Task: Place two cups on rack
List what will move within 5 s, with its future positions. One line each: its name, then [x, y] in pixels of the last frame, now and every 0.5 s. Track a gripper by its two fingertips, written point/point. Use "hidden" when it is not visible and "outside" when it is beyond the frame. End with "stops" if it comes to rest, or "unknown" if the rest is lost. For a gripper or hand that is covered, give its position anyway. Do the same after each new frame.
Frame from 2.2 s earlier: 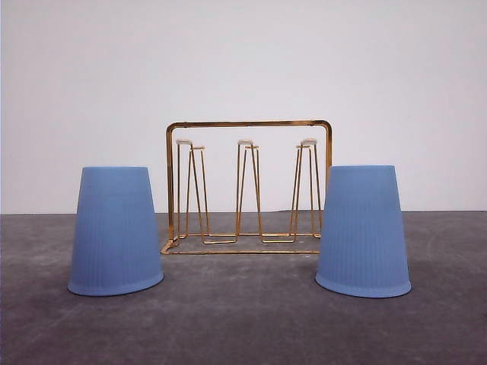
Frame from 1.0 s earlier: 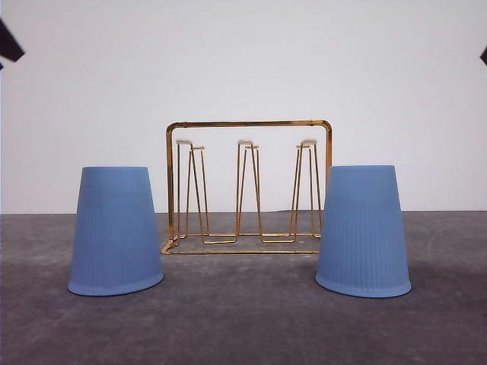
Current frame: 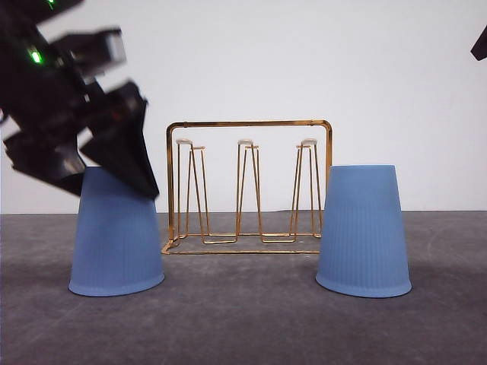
blue ribbed cup: [116, 233] [118, 229] [124, 172] [140, 86] [158, 76] [168, 123] [178, 171] [179, 180] stops
blue ribbed cup: [363, 233] [363, 233] [363, 233] [363, 233] [363, 233] [363, 233] [363, 233] [363, 233] [363, 233] [363, 231] [352, 166]
robot's left gripper: [124, 197]/[156, 189] [133, 229]/[154, 226] [138, 179]/[158, 173] [149, 69]/[169, 61] [177, 99]/[197, 93] [183, 180]/[217, 176] [155, 135]/[180, 128] [107, 153]/[136, 138] outside/[38, 153] outside/[32, 133] outside/[32, 133]
robot's right gripper: [477, 56]/outside [477, 56]/outside [477, 56]/outside [477, 56]/outside [477, 55]/outside [477, 55]/outside [477, 55]/outside [463, 61]/outside [380, 123]/[416, 142] [325, 217]/[358, 227] [330, 178]/[359, 190]

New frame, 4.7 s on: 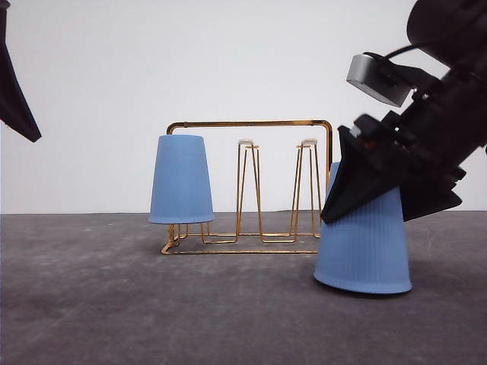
blue ribbed cup: [363, 230] [342, 111] [319, 113] [310, 155] [309, 180] stops
robot's left gripper: outside/[32, 133] outside/[32, 133] outside/[30, 135] outside/[29, 136] outside/[29, 136] outside/[29, 136] [30, 130]/[58, 110] [59, 103]/[59, 103] [58, 102]/[58, 102] outside outside
robot's right gripper: [328, 224]/[355, 233] [322, 114]/[350, 126] [296, 82]/[321, 91] [278, 179]/[313, 184] [298, 113]/[339, 126] [372, 100]/[411, 113] [428, 138]/[475, 160] [458, 151]/[461, 152] [457, 150]/[459, 151] stops

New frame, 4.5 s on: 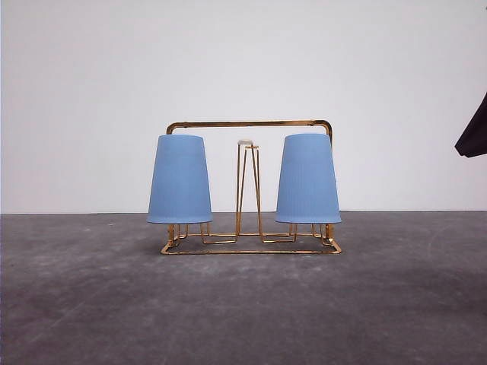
robot's right gripper: [457, 150]/[459, 151] [455, 147]/[457, 148] [446, 135]/[449, 136] outside outside stops

